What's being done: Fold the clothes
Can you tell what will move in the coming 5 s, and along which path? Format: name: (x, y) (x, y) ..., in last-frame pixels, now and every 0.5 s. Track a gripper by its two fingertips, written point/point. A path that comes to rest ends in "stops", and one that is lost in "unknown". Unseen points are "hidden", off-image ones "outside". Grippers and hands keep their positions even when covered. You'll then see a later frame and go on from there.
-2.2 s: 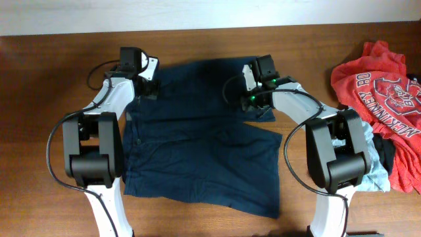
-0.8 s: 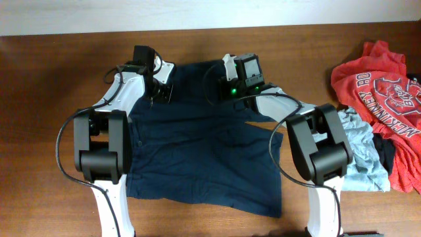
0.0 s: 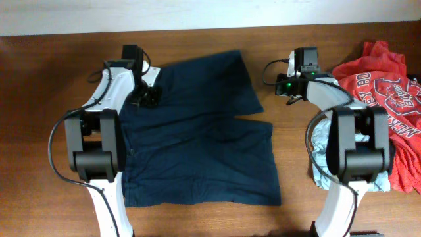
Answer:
robot's left gripper: (155, 103)/(155, 103) (114, 64)/(133, 68) (103, 119)/(123, 119) (121, 178)/(136, 171) (133, 193)/(140, 189) (140, 189)/(141, 188) (138, 206)/(150, 196) (128, 213)/(139, 199) (130, 214)/(140, 201) (135, 205)/(135, 205) (128, 179)/(128, 179)
robot's right gripper: (282, 86)/(282, 86) (309, 62)/(312, 62) (292, 121)/(312, 120) (279, 159)/(299, 161) (274, 184)/(292, 187) (272, 184)/(291, 188) (270, 185)/(289, 189) (270, 184)/(289, 188) (269, 183)/(288, 187) stops

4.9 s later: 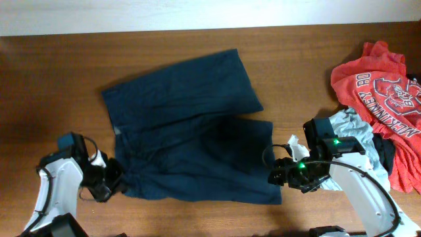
navy blue shorts: (190, 130) (191, 130) (191, 130) (191, 130) (190, 129) (190, 128) (189, 127) (189, 124) (190, 121) (192, 124) (198, 136)
robot's left gripper: (130, 185)/(130, 185) (128, 180)/(128, 180) (128, 180)/(128, 180) (128, 180)/(128, 180) (130, 178)/(130, 178) (133, 190)/(144, 178) (127, 207)/(140, 189) (133, 208)/(141, 194) (143, 196)/(143, 196) (124, 166)/(125, 166) (109, 160)/(110, 160)
robot's right gripper: (268, 181)/(288, 185) (264, 206)/(283, 213) (260, 200)/(276, 209) (266, 201)/(276, 208) (278, 191)/(278, 191) (279, 168)/(279, 168) (279, 165)/(279, 165) (279, 164)/(279, 165) (279, 162)/(279, 162) (298, 142)/(298, 142) (309, 116)/(309, 116)

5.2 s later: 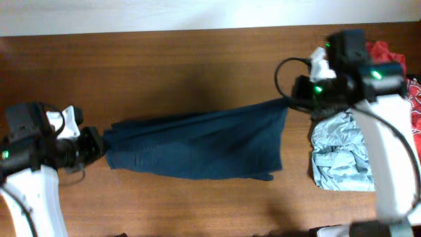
navy blue shorts: (201, 141) (195, 139) (191, 138) (191, 138) (191, 136) (207, 134) (207, 134) (206, 134) stops
robot's left gripper: (107, 144)/(107, 144) (111, 125)/(111, 124) (101, 122)/(108, 117) (152, 115)/(152, 115) (138, 106)/(138, 106) (128, 114)/(128, 114) (169, 110)/(169, 110) (163, 117)/(163, 117) (145, 118)/(145, 118) (126, 94)/(126, 94) (160, 142)/(160, 142)
robot's right gripper: (289, 102)/(290, 102) (278, 97)/(278, 97) (281, 97)/(292, 99) (242, 108)/(243, 108) (238, 120)/(238, 120) (276, 111)/(277, 111) (235, 130)/(235, 130) (253, 166)/(254, 166) (274, 165)/(274, 165) (289, 130)/(289, 130) (237, 119)/(238, 118)

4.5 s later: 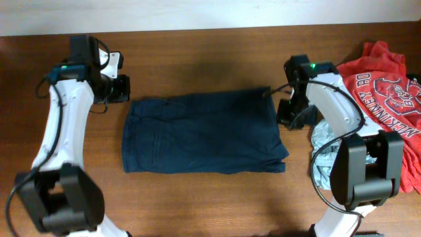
navy blue shorts: (204, 133) (204, 133) (204, 135) (200, 136) (196, 136) (199, 134) (201, 121) (221, 114) (237, 108) stops
robot's left gripper: (126, 94)/(126, 94) (160, 142)/(160, 142) (159, 154)/(159, 154) (150, 158)/(150, 158) (148, 154)/(148, 154) (157, 150)/(157, 150) (157, 153)/(157, 153) (155, 153)/(155, 153) (145, 154)/(145, 154) (154, 100)/(154, 100) (180, 91)/(181, 91)
robot's right gripper: (289, 130)/(289, 130) (237, 119)/(238, 118) (259, 113)/(259, 113) (280, 111)/(280, 111) (213, 128)/(213, 127) (196, 146)/(196, 146) (201, 119)/(201, 119) (245, 100)/(245, 100) (269, 109)/(269, 109) (230, 127)/(230, 127) (232, 126)/(233, 125)

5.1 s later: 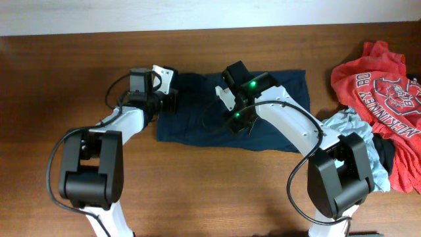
navy blue shorts: (235, 110) (221, 107) (212, 105) (209, 111) (212, 119) (212, 119) (214, 119) (214, 116) (181, 104) (192, 99) (192, 98)
robot's left gripper: (179, 95)/(179, 95) (151, 106)/(151, 106) (147, 107)/(147, 107) (142, 112)/(142, 112) (108, 120)/(127, 114) (122, 144)/(144, 131) (145, 132)/(156, 124) (159, 131)/(160, 131) (124, 94)/(124, 94) (164, 91)/(164, 91) (156, 95)/(156, 95)
robot's right gripper: (233, 127)/(233, 127) (243, 127)/(243, 127) (275, 132)/(275, 132) (282, 140)/(283, 140) (289, 138)/(290, 138) (283, 137)/(285, 137) (282, 136)/(284, 136) (282, 136)/(283, 136) (281, 136)/(283, 136) (280, 136)/(281, 136) (251, 101)/(251, 101)

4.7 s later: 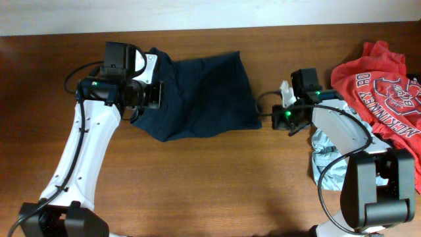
navy blue shorts: (196, 97) (190, 100) (184, 102) (166, 104) (151, 107) (162, 109) (170, 108) (185, 103) (198, 98) stops
robot's left gripper: (159, 94)/(159, 94) (156, 95)/(156, 95) (139, 83)/(139, 83) (125, 87)/(125, 87) (92, 93)/(92, 93) (151, 99)/(152, 99) (162, 101)/(163, 101) (132, 86)/(132, 86) (196, 97)/(196, 96) (202, 99)/(207, 98) (187, 67)/(204, 68)
robot's right gripper: (273, 121)/(273, 121) (242, 111)/(242, 111) (225, 152)/(225, 151) (219, 136)/(220, 136) (218, 128)/(219, 128) (221, 134)/(221, 134) (222, 135)/(222, 135) (222, 135)/(222, 135) (224, 139)/(224, 139) (225, 140)/(225, 140) (221, 128)/(221, 128)

